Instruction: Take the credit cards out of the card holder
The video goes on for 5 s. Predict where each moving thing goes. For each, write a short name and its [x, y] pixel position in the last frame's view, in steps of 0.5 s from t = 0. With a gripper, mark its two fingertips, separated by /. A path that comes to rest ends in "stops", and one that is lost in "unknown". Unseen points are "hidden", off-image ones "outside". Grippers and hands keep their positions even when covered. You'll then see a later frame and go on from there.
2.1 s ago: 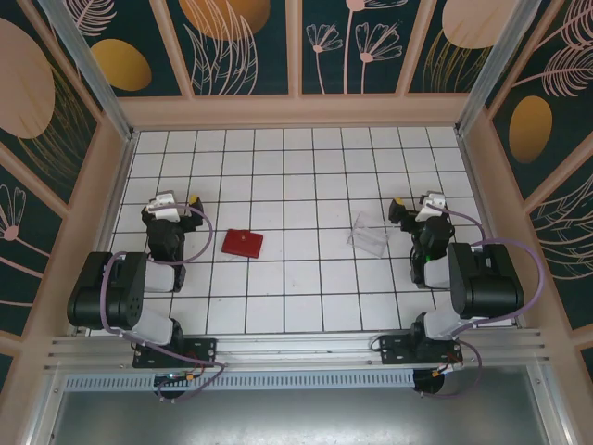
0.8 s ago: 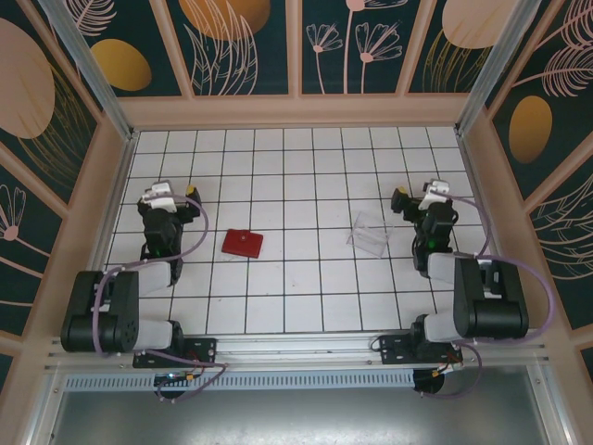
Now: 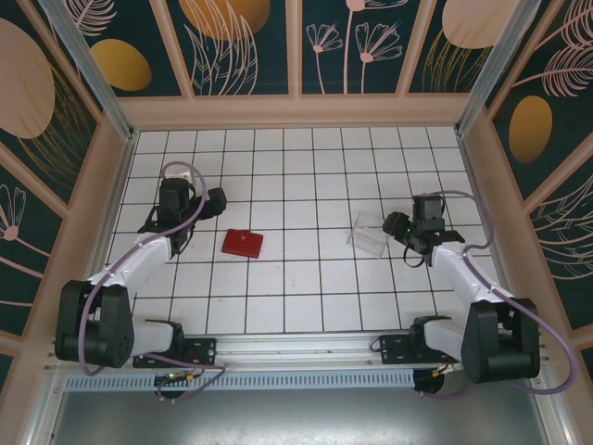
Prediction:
red card holder: [242, 243] [245, 244] [248, 246] [251, 248] [270, 257] [281, 262] [282, 262] [284, 266] [286, 271] stops
clear plastic tray: [370, 235] [353, 225] [337, 216] [321, 207] [316, 208] stops
robot's left gripper: [189, 201]/[218, 194] [192, 210]/[220, 203] [207, 228]/[232, 222] [236, 238]/[254, 236] [258, 240]/[275, 240] [274, 237]/[292, 240] [241, 245]/[260, 242] [252, 262]/[267, 258] [269, 262]/[282, 259] [269, 242]/[281, 239] [239, 237]/[252, 232]
robot's right gripper: [390, 224]/[404, 232] [388, 225]/[396, 229] [378, 218]/[380, 219] [339, 199]/[341, 199] [330, 199]/[336, 199] [334, 198]/[344, 198] [285, 232]/[297, 229] [283, 248]/[295, 245] [295, 254]/[307, 250] [297, 269]/[305, 260] [289, 281]/[294, 269]

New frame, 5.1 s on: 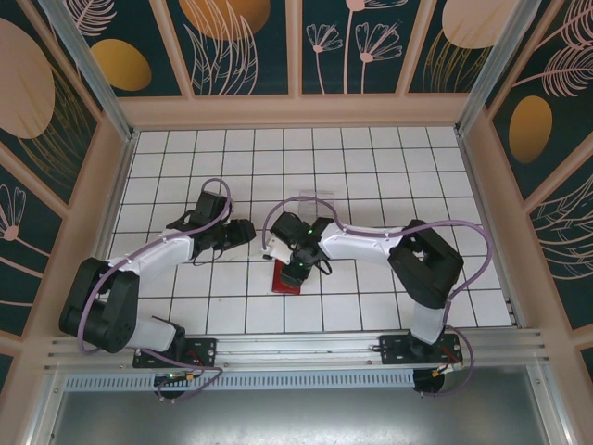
red card holder: [287, 274] [284, 268] [281, 262] [279, 257] [278, 254] [274, 255] [276, 256] [280, 258] [284, 261] stops
robot's left gripper: [239, 238]/[252, 233] [242, 241]/[255, 237] [261, 248]/[266, 245] [268, 255]/[270, 254] [269, 254]/[271, 252] [258, 246]/[262, 244] [245, 244]/[250, 242] [251, 242]/[256, 241] stops
robot's right gripper: [289, 280]/[294, 269] [287, 268]/[291, 263] [274, 251]/[279, 248] [277, 256]/[281, 254] [292, 259]/[303, 256] [274, 247]/[294, 250] [279, 255]/[298, 259] [293, 261]/[301, 263] [300, 261]/[302, 261] [296, 257]/[309, 260] [297, 258]/[311, 261]

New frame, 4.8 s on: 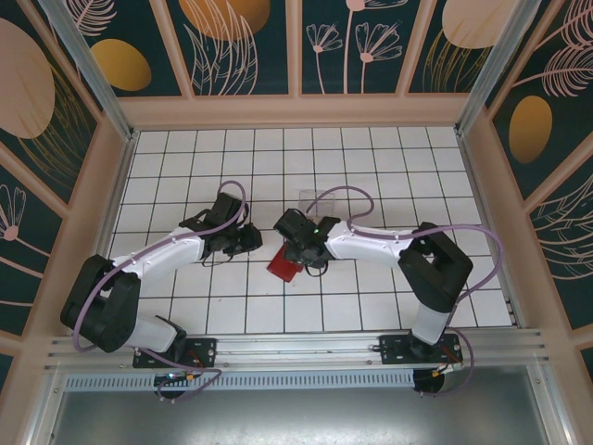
robot's left gripper: [254, 243]/[259, 242] [254, 241]/[259, 240] [255, 243]/[262, 242] [261, 246]/[275, 243] [267, 246]/[285, 243] [266, 245]/[280, 243] [265, 243]/[268, 243] [260, 252]/[262, 252] [260, 260]/[267, 259] [257, 236]/[268, 234] [277, 247]/[284, 245]
robot's right gripper: [293, 253]/[309, 257] [303, 259]/[310, 261] [304, 258]/[304, 258] [297, 240]/[297, 240] [295, 237]/[295, 237] [296, 236]/[297, 236] [312, 243]/[312, 243] [320, 249]/[321, 249] [314, 236]/[328, 238] [295, 248]/[308, 249] [297, 252]/[308, 254]

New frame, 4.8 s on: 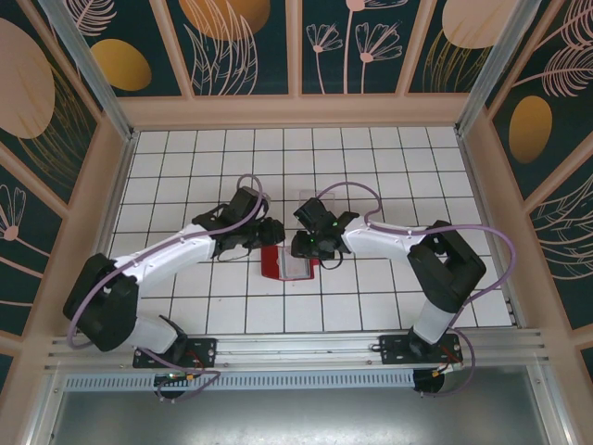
robot's left gripper: [274, 236]/[282, 234] [275, 260]/[282, 258] [277, 261]/[284, 259] [279, 261]/[285, 259] [280, 262]/[289, 259] [277, 260]/[283, 259] [273, 257]/[279, 255] [279, 258]/[284, 256] [281, 262]/[285, 260] [284, 261]/[285, 260] [279, 259]/[280, 259]

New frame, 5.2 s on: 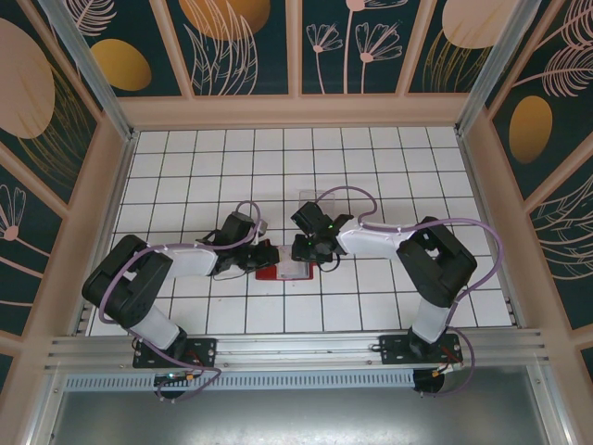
pale pink credit card: [289, 261] [289, 261] [285, 259] [278, 252] [278, 228] [289, 202] [305, 197] [307, 208] [305, 214] stops
robot's left gripper: [278, 260]/[280, 259] [278, 259]/[279, 259] [276, 258]/[277, 258] [268, 248]/[269, 248] [273, 227]/[273, 227] [283, 199]/[283, 200] [311, 195]/[311, 195] [312, 204]/[312, 205] [307, 210]/[307, 211] [308, 211]/[308, 211] [309, 202]/[310, 208]
robot's right gripper: [298, 256]/[308, 257] [299, 256]/[308, 257] [302, 256]/[308, 257] [301, 256]/[308, 256] [307, 246]/[316, 247] [349, 211]/[358, 214] [365, 213]/[374, 216] [367, 217]/[376, 221] stops

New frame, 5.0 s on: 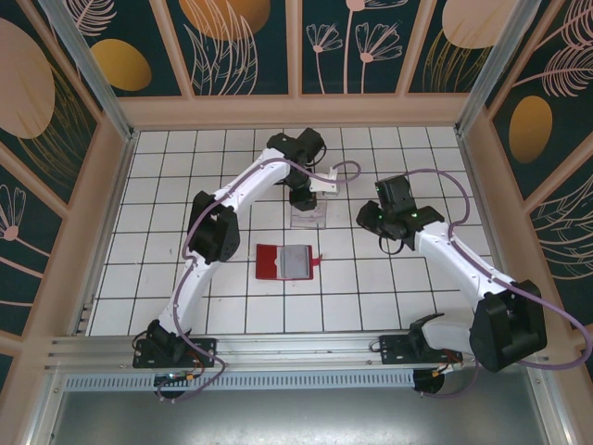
robot's left gripper: [309, 201]/[310, 208] [303, 183]/[309, 190] [287, 192]/[296, 193] [295, 240]/[303, 240] [295, 257]/[303, 258] [291, 257]/[300, 257] [286, 256]/[290, 256] [275, 252]/[279, 252] [284, 251]/[285, 251] [290, 252]/[291, 252] [292, 259]/[303, 259]
robot's right gripper: [363, 218]/[371, 222] [337, 233]/[345, 235] [319, 249]/[329, 251] [318, 254]/[325, 255] [321, 258]/[324, 259] stops

